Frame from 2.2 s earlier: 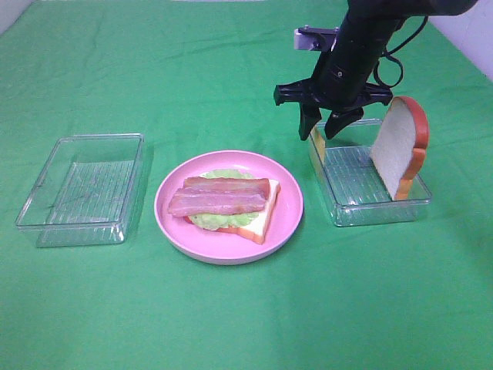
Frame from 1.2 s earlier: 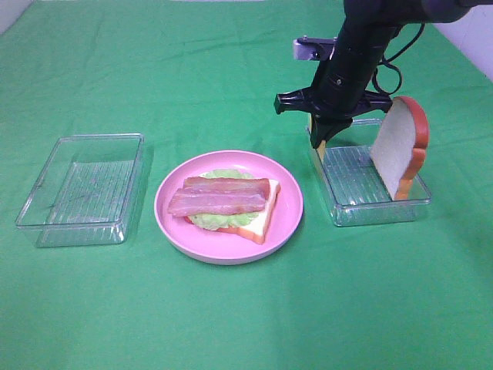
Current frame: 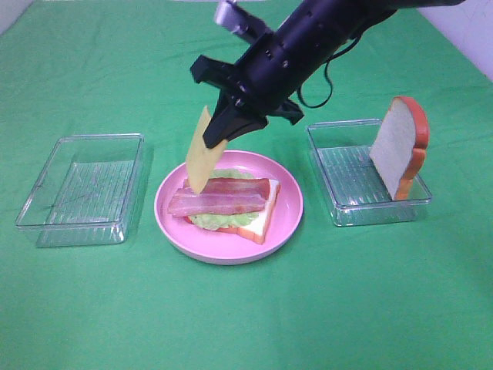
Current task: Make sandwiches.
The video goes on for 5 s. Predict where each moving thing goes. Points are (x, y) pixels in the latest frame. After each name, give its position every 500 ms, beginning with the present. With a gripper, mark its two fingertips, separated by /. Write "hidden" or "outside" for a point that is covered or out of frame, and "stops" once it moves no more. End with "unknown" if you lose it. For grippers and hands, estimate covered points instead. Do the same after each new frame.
yellow cheese slice: (203, 151) (210, 185) (218, 194) stops
white bread slice: (399, 147) (399, 147) (399, 147) (399, 147) (399, 147) (399, 147) (396, 146) (355, 113) (258, 125) (221, 151) (206, 180)
black robot gripper: (208, 147)/(216, 143) (224, 181)/(233, 177) (240, 168)/(279, 166) (315, 80)/(365, 79) (386, 91)/(442, 93) (381, 129)/(429, 129) (398, 133)/(419, 128) (364, 96)/(384, 96) (276, 112)/(294, 122) (234, 135)/(256, 153) (212, 158)/(237, 183)

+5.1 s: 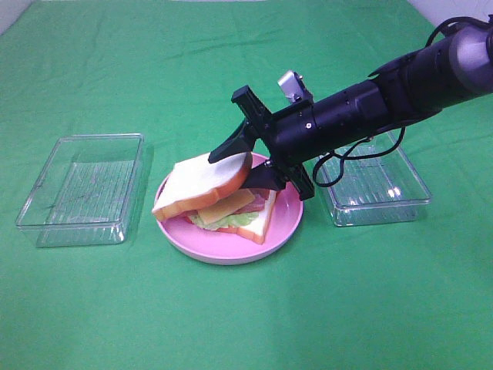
white bread slice: (204, 184) (211, 190) stops
black robot gripper: (209, 161)/(235, 187) (224, 177)/(268, 204) (295, 173)/(348, 178) (376, 138)/(393, 128) outside outside outside outside outside outside outside

